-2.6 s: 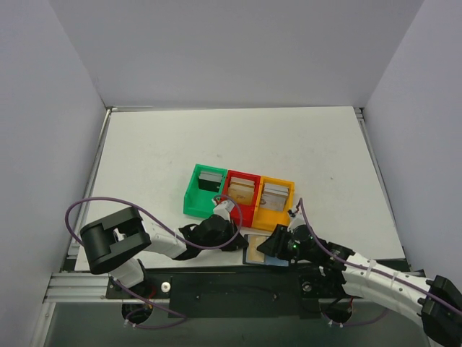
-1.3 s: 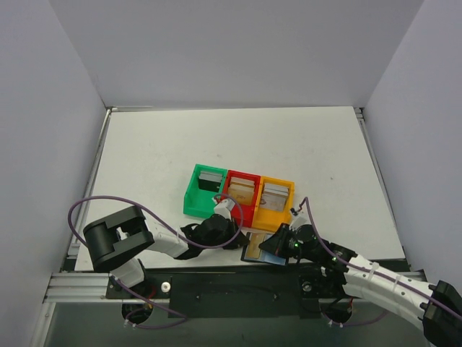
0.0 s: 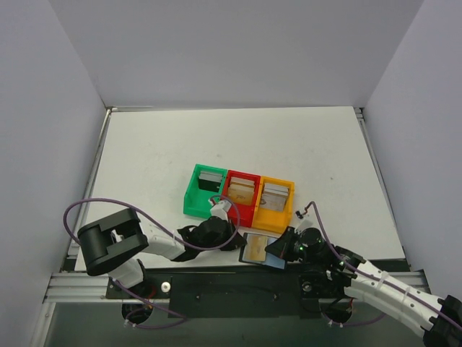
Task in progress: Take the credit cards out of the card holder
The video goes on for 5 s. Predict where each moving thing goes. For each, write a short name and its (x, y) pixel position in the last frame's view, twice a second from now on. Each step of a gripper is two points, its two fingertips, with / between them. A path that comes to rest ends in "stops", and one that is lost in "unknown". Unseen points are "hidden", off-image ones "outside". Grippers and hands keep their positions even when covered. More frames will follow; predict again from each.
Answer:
black card holder: (263, 250) (260, 250) (257, 250) (254, 249) stops
robot's left gripper: (245, 242)/(245, 242) (241, 242)/(241, 242) (235, 242)/(235, 242) (228, 237)/(231, 237) (229, 234)/(233, 234) (248, 244)/(250, 244) (254, 248)/(256, 248) (259, 248)/(259, 248) stops
robot's right gripper: (266, 250)/(266, 250) (267, 251)/(267, 251) (268, 253)/(268, 253) (272, 254)/(272, 254) (268, 251)/(273, 252) (265, 256)/(273, 257) (265, 255)/(272, 257) (265, 253)/(273, 255) (264, 253)/(271, 255) stops

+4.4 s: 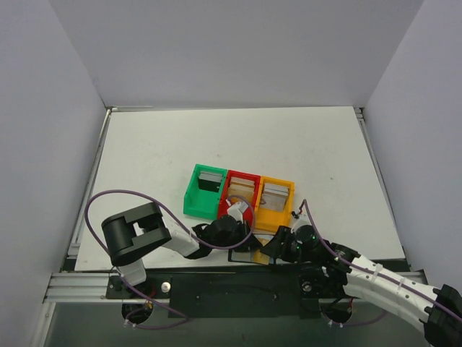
gold credit card: (263, 252) (261, 251) (259, 250) (259, 250) (261, 249) (263, 249) (265, 249) (267, 249) (269, 250) (272, 249) (272, 245)
robot's left gripper: (261, 246)/(262, 246) (260, 245)/(261, 245) (257, 246)/(257, 246) (248, 245)/(250, 245) (251, 244)/(252, 244) (254, 243)/(254, 243) (256, 243)/(257, 243) (255, 244)/(255, 244) (251, 245)/(251, 245) (249, 245)/(249, 245) (241, 242)/(243, 242)
robot's right gripper: (262, 251)/(269, 253) (266, 253)/(268, 253) (267, 253)/(267, 253) (267, 253)/(269, 254) (266, 252)/(269, 254) (266, 252)/(269, 253) (267, 252)/(269, 253) (270, 254)/(271, 254) (272, 254)/(273, 255) (275, 254)/(275, 254) (273, 249)/(273, 249)

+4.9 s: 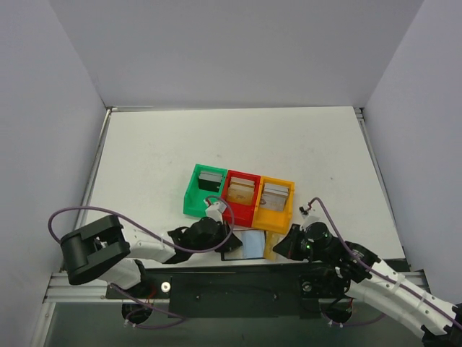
gold credit card: (272, 246) (266, 237) (251, 245) (251, 256) (251, 259) (253, 257) (248, 247) (246, 245) (247, 244) (248, 237) (251, 211)
robot's left gripper: (241, 243)/(242, 243) (231, 224)/(240, 227) (218, 214)/(225, 227) (236, 231)/(235, 246) (246, 250)/(244, 259) (247, 252)/(247, 252) (242, 243)/(242, 243) (240, 241)/(240, 241) (239, 240)/(239, 240) (240, 237)/(240, 241) (211, 219)/(213, 230)
robot's right gripper: (274, 249)/(274, 249) (269, 240)/(269, 240) (256, 246)/(256, 246) (256, 259)/(256, 259) (253, 257)/(253, 257) (252, 256)/(253, 253) (247, 244)/(249, 241) (244, 237)/(246, 235) (245, 238)/(246, 237) (246, 237)/(246, 237) (253, 207)/(253, 207)

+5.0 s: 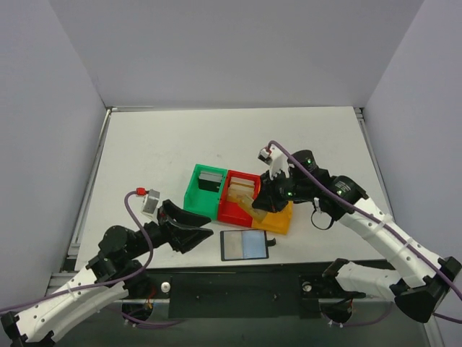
gold credit card: (252, 208) (245, 200) (240, 196) (238, 195) (238, 195) (240, 197) (240, 195) (240, 196) (239, 199) (238, 211) (238, 211)
robot's left gripper: (210, 218)/(212, 230) (208, 218)/(213, 226) (206, 218)/(211, 226) (203, 219)/(209, 227) (204, 220)/(209, 227) (204, 220)/(210, 228) (205, 221)/(211, 228) (205, 221)/(211, 228) (205, 221)/(211, 228) (205, 220)/(212, 227) (185, 213)/(201, 213)
robot's right gripper: (253, 205)/(253, 205) (244, 199)/(244, 199) (238, 196)/(238, 196) (235, 197)/(235, 197) (237, 198)/(237, 198) (238, 201)/(238, 201) (240, 198)/(240, 198) (240, 196)/(240, 195) (240, 194)/(241, 193) (247, 168)/(251, 164) (265, 193)/(278, 182)

